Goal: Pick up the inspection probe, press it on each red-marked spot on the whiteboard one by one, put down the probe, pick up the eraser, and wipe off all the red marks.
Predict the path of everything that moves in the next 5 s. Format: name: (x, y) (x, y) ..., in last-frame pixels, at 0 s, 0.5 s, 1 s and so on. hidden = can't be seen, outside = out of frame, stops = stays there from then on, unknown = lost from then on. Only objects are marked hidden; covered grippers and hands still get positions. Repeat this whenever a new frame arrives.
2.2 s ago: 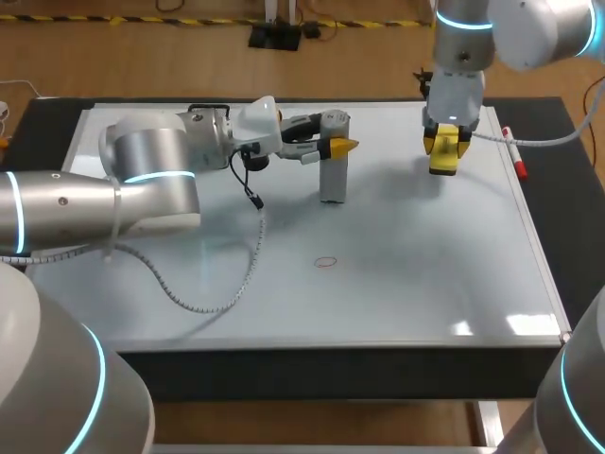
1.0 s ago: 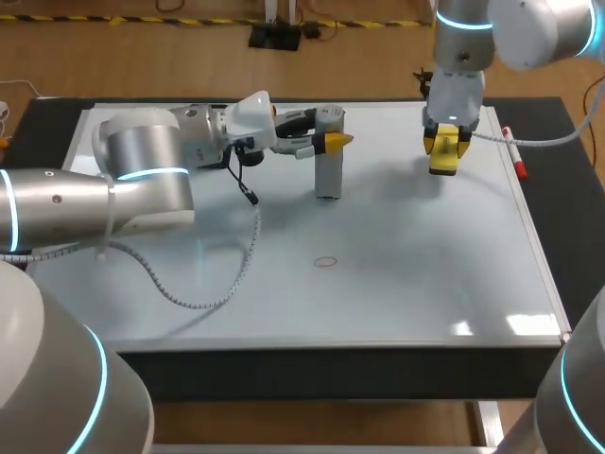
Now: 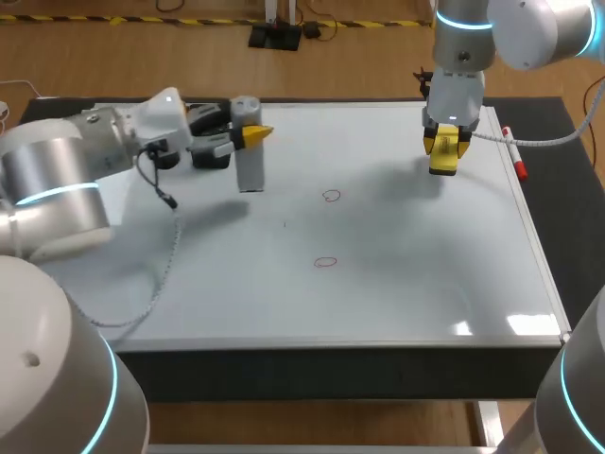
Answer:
gray inspection probe: (248, 144) (201, 152) (177, 157) stops
yellow whiteboard eraser: (444, 149) (444, 149) (444, 149) (418, 153) (378, 163) (343, 177) (314, 188) (316, 190) (318, 192) (332, 189) (350, 186)
robot's left gripper: (256, 115) (203, 121) (179, 128) stops
robot's right gripper: (446, 151) (446, 151) (446, 151) (422, 154) (368, 169) (335, 184) (311, 188) (311, 191) (319, 193) (334, 191) (351, 188)

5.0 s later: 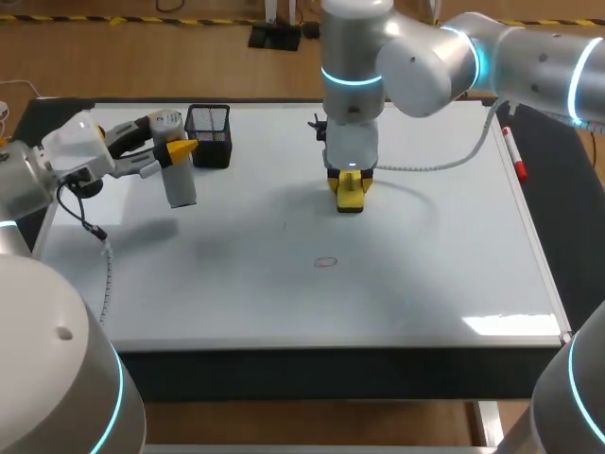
gray inspection probe: (173, 159) (173, 159) (173, 159) (173, 159) (173, 159) (193, 162) (231, 177) (274, 194) (316, 212) (325, 218) (326, 221)
yellow whiteboard eraser: (350, 186) (372, 170) (395, 155) (424, 150) (431, 149) stops
robot's left gripper: (179, 128) (179, 128) (179, 128) (179, 128) (179, 128) (192, 130) (256, 157) (311, 179) (334, 186) (338, 190) (339, 195)
robot's right gripper: (351, 188) (360, 172) (399, 155) (429, 152) stops

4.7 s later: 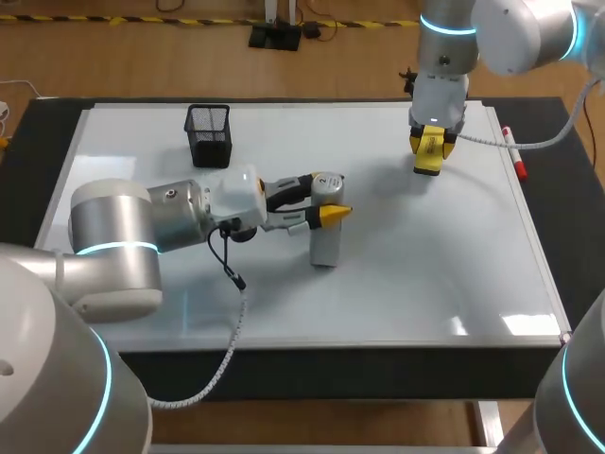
gray inspection probe: (326, 219) (326, 222) (326, 223) (326, 223) (325, 219) (292, 198) (246, 191) (200, 185) (173, 181) stops
yellow whiteboard eraser: (431, 149) (431, 149) (431, 149) (431, 149) (431, 149) (431, 149) (431, 149) (431, 149) (428, 150) (419, 152) (375, 179)
robot's left gripper: (338, 192) (338, 196) (337, 198) (339, 198) (339, 193) (306, 171) (248, 152) (194, 145) (178, 152) stops
robot's right gripper: (432, 151) (432, 151) (432, 151) (432, 151) (432, 151) (432, 151) (432, 151) (432, 151) (432, 151) (420, 154) (376, 180)

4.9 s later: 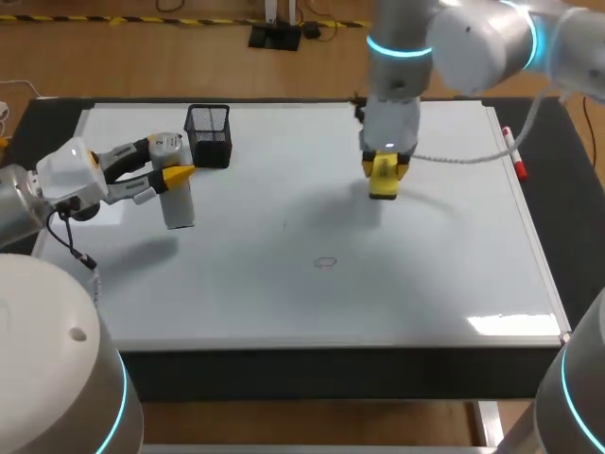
yellow whiteboard eraser: (385, 172) (337, 205) (308, 240) (303, 256) (306, 258) (322, 255) (337, 251) (351, 245) (363, 231) (372, 217) (385, 192)
robot's right gripper: (386, 174) (339, 205) (308, 241) (303, 257) (305, 260) (321, 259) (345, 256) (354, 242) (372, 223) (372, 223) (389, 191)

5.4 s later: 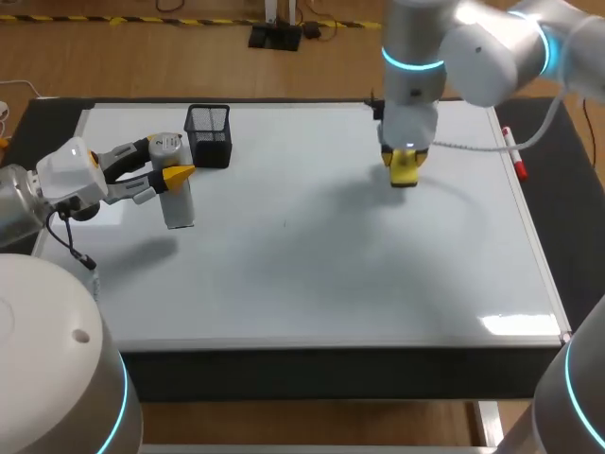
gray inspection probe: (172, 181) (172, 181) (172, 181) (172, 181) (172, 181) (172, 181) (172, 181) (172, 181) (172, 181) (171, 174) (169, 166)
yellow whiteboard eraser: (404, 161) (400, 156) (396, 152) (391, 155) (388, 157) stops
robot's right gripper: (405, 161) (407, 150) (396, 153) (392, 154) (389, 158) (391, 154) (407, 134) (418, 116) (427, 97) (435, 80) (435, 81)

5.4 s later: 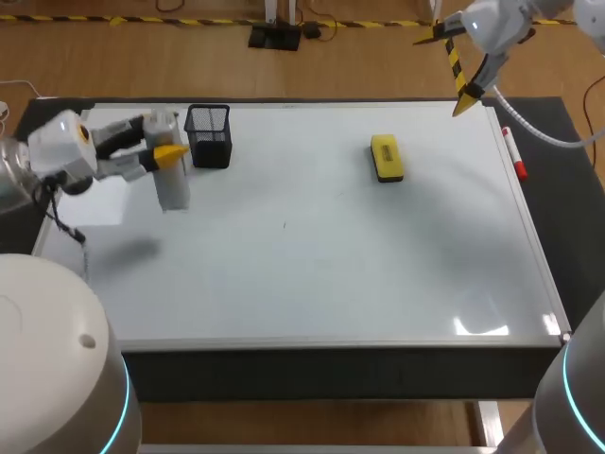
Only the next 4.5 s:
gray inspection probe: (167, 160) (171, 114) (186, 75) (191, 71) (197, 76) (199, 86) (202, 95) (204, 103) (205, 107) (205, 110)
robot's left gripper: (173, 131) (170, 74) (189, 42) (194, 38) (201, 44) (203, 54) (205, 65) (209, 74) (210, 78) (210, 81)

